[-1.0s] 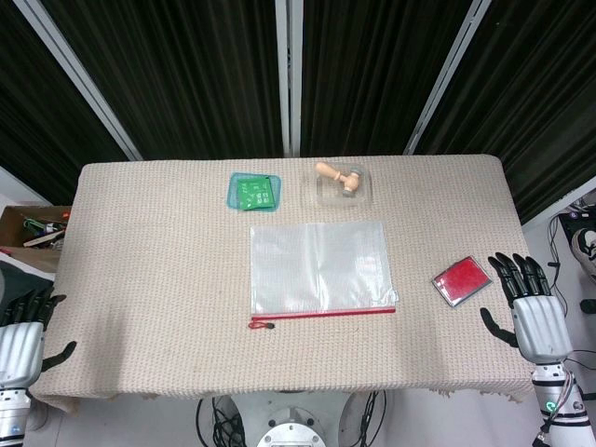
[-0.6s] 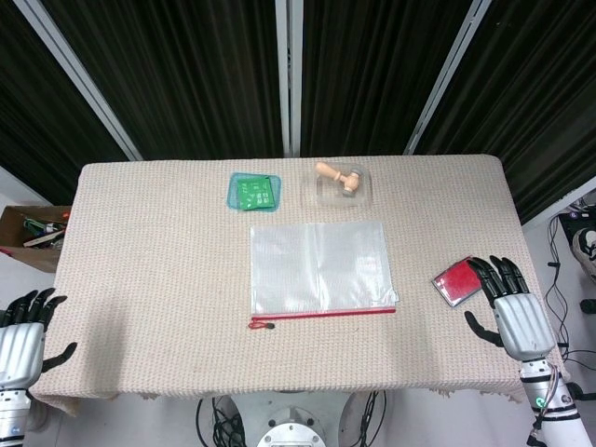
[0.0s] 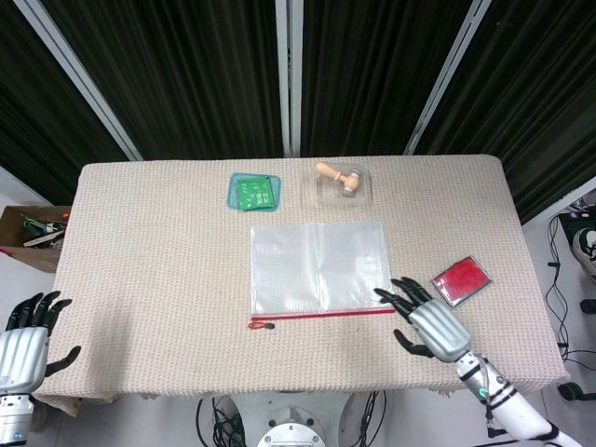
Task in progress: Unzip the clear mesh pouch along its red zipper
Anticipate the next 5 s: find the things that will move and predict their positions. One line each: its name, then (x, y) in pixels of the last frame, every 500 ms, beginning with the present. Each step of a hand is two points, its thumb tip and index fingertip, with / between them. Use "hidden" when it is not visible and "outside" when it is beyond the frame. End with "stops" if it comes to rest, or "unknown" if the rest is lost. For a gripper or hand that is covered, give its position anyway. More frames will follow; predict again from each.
clear mesh pouch with red zipper: (320, 270) (320, 270) (320, 270) (320, 270) (320, 270) (320, 270) (320, 270) (320, 270) (318, 272) (312, 277) (308, 278)
left robot hand: (79, 347)/(71, 301) (75, 349)/(67, 303) (74, 349)/(65, 303) (73, 349)/(64, 303) (73, 350)/(64, 304) (72, 350)/(62, 304) (70, 351)/(61, 305) (74, 350)/(65, 304) (93, 345)/(88, 299) (156, 328)/(158, 284) (222, 325)/(226, 287)
right robot hand: (395, 331)/(374, 290) (306, 347)/(272, 321) (291, 339)/(258, 316) (271, 354)/(234, 334) (252, 345)/(232, 347) (238, 346)/(225, 340) (235, 348)/(221, 335) (234, 348)/(221, 334) (233, 346)/(219, 332) (232, 343)/(218, 328) (230, 332)/(218, 318)

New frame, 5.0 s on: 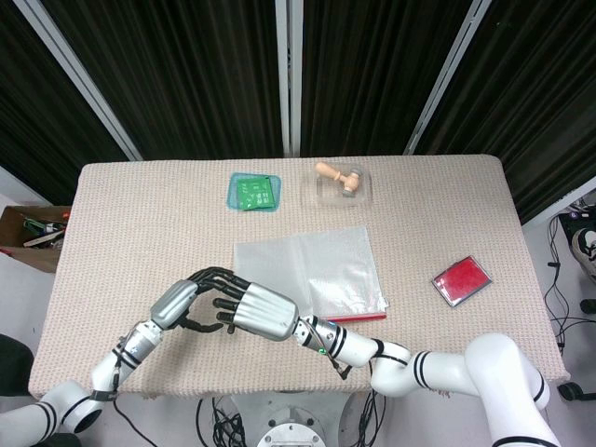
clear mesh pouch with red zipper: (308, 278) (308, 278) (307, 277) (305, 278) (298, 277) (293, 277) (286, 277) (280, 274) (274, 271) (270, 267) (275, 264)
left robot hand: (222, 325)/(226, 287) (235, 330)/(244, 286) (240, 327)/(250, 285) (238, 325)/(246, 291) (239, 318)/(237, 298) (240, 317)/(235, 311) (236, 314)/(229, 309) (230, 308)/(222, 304) (220, 297)/(211, 293) (209, 288)/(198, 283) (205, 288)/(198, 282)
right robot hand: (230, 332)/(218, 318) (229, 330)/(217, 316) (229, 327)/(217, 313) (233, 330)/(222, 315) (248, 329)/(238, 314) (254, 323)/(244, 309) (257, 322)/(247, 309) (264, 323)/(254, 311) (286, 322)/(277, 310) (327, 319)/(321, 306) (375, 313)/(370, 299)

